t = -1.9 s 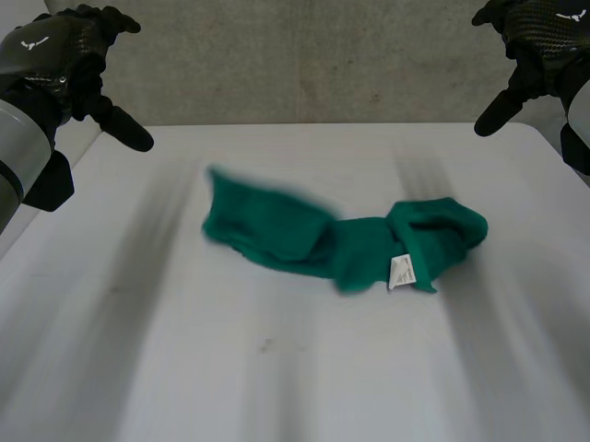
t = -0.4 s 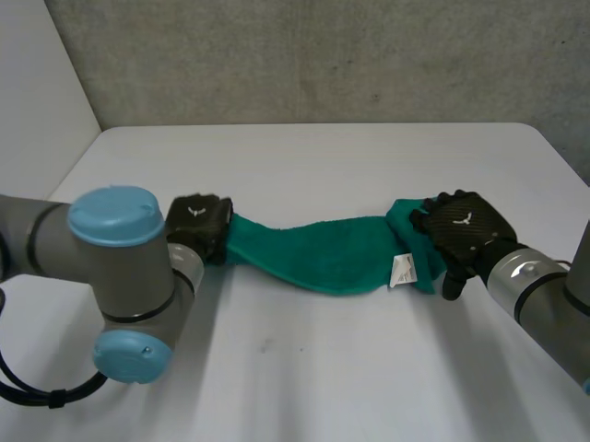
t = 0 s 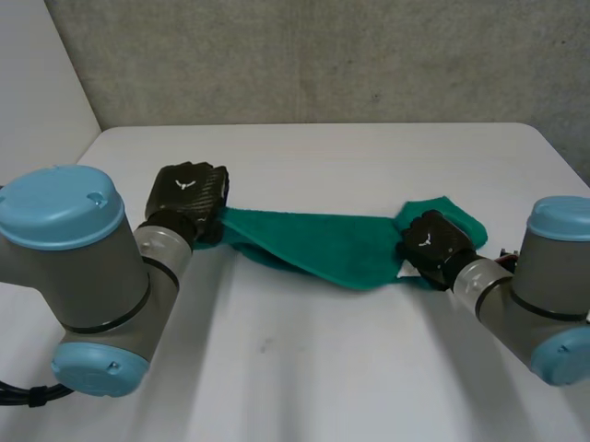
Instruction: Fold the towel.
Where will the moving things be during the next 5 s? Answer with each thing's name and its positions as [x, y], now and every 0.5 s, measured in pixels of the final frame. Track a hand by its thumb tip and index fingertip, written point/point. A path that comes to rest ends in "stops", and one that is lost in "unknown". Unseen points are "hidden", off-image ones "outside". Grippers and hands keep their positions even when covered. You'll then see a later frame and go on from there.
green towel: [343, 245] [328, 191] [345, 208] [330, 220] [320, 230] [324, 230] [324, 220] [308, 176] [292, 132] [293, 157] [323, 266]
left robot hand: [217, 236]/[223, 207] [144, 162]/[149, 128] [170, 148]/[172, 116] [171, 205]/[176, 168] [172, 250]/[180, 209] [173, 250]/[181, 207] [169, 243]/[177, 199] [150, 211]/[156, 173] [131, 178]/[134, 148] [127, 194]/[131, 167] [135, 305]/[148, 274]
right robot hand: [413, 267]/[401, 249] [537, 146]/[548, 117] [510, 111]/[513, 85] [489, 193]/[482, 159] [474, 261]/[459, 223] [478, 277]/[465, 241] [483, 280]/[471, 248] [488, 237]/[476, 207] [492, 194]/[481, 167] [489, 199]/[476, 173] [540, 288]/[512, 258]

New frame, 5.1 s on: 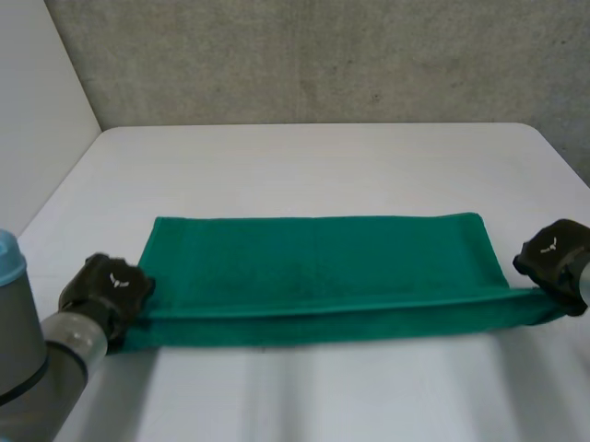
green towel: [327, 279] [346, 261] [340, 260] [334, 258] [343, 259] [375, 262] [395, 264] [395, 263] [395, 258] [394, 239] [392, 197]
left robot hand: [134, 322]/[149, 291] [196, 218]/[202, 197] [172, 246]/[184, 204] [148, 274]/[166, 211] [134, 292]/[156, 215] [136, 293]/[156, 215] [151, 286]/[169, 207] [178, 267]/[197, 187] [198, 252]/[216, 172] [225, 248]/[244, 172] [263, 264]/[286, 196]
right robot hand: [555, 300]/[524, 270] [498, 236]/[484, 216] [507, 259]/[490, 223] [516, 282]/[495, 229] [529, 291]/[509, 231] [549, 279]/[534, 227] [567, 271]/[556, 224] [563, 253]/[551, 210] [527, 208]/[514, 177] [504, 145]/[493, 121] [500, 57]/[497, 32]

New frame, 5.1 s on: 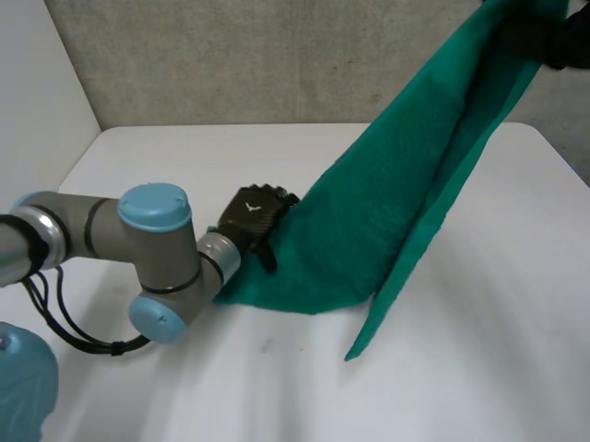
green towel: [392, 189] [364, 193] [312, 260] [308, 249] [305, 239] [303, 229] [307, 222] [312, 215] [329, 199] [319, 116] [316, 110]
left robot hand: [271, 267]/[294, 201] [173, 166]/[177, 136] [171, 240]/[179, 214] [163, 258]/[177, 213] [155, 276]/[175, 212] [139, 281]/[161, 206] [86, 231]/[101, 180] [33, 180]/[41, 155] [99, 147]/[107, 121] [113, 100]/[116, 75] [122, 120]/[126, 93]
right robot hand: [500, 40]/[498, 14] [568, 99]/[563, 74] [493, 230]/[480, 208] [494, 237]/[482, 215] [495, 245]/[483, 221] [504, 242]/[492, 218] [546, 202]/[535, 174] [588, 162]/[577, 131] [560, 126]/[547, 100] [534, 97]/[523, 71] [512, 124]/[501, 96]

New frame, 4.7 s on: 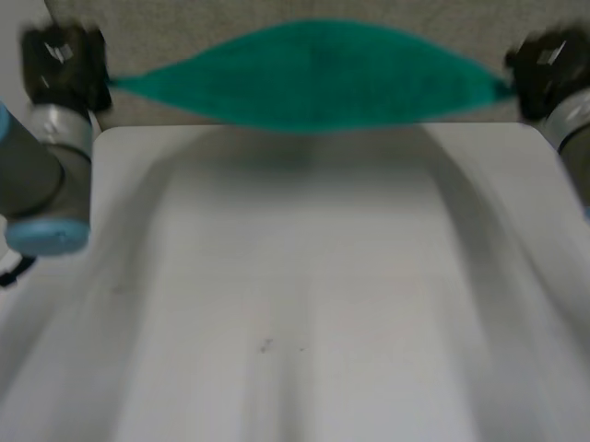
green towel: [312, 78] [319, 130] [326, 183] [334, 235] [360, 238] [385, 240] [383, 242] [348, 242] [348, 247] stops
left robot hand: [105, 101]/[108, 77] [134, 132]/[139, 103] [162, 163]/[170, 128] [191, 193]/[201, 154] [184, 219]/[193, 163] [178, 245]/[185, 173] [173, 258]/[179, 175] [185, 257]/[192, 172] [254, 273]/[269, 198] [267, 283]/[283, 208] [250, 286]/[265, 207]
right robot hand: [524, 107]/[512, 81] [505, 135]/[493, 106] [486, 163]/[475, 130] [467, 191]/[456, 155] [515, 207]/[508, 174] [562, 224]/[559, 193] [492, 233]/[484, 204] [313, 237]/[289, 208] [401, 270]/[380, 223] [440, 266]/[423, 221] [435, 246]/[422, 209]

